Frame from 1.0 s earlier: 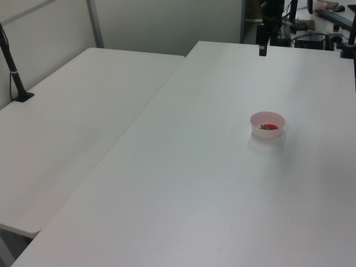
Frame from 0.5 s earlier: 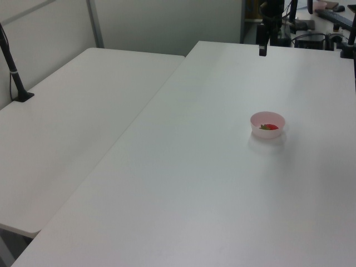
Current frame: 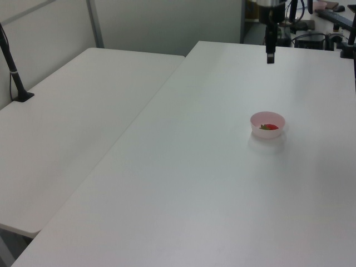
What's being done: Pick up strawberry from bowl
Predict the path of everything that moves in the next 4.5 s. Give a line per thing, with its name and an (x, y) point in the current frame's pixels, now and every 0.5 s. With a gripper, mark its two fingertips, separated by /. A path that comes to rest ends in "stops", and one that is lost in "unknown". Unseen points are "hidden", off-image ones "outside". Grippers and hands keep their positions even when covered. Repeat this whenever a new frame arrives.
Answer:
red strawberry: (269, 129) (269, 129) (269, 129) (269, 129) (269, 129) (269, 121) (260, 94) (245, 84) (241, 85) (239, 84)
gripper: (272, 52)/(272, 64) (269, 86)/(280, 97) (268, 104)/(280, 113) (267, 114)/(277, 123) (265, 126)/(274, 134) (266, 120)/(272, 126) (258, 91)/(262, 97) (245, 82)/(244, 88) (241, 80)/(239, 88) (243, 70)/(238, 84)

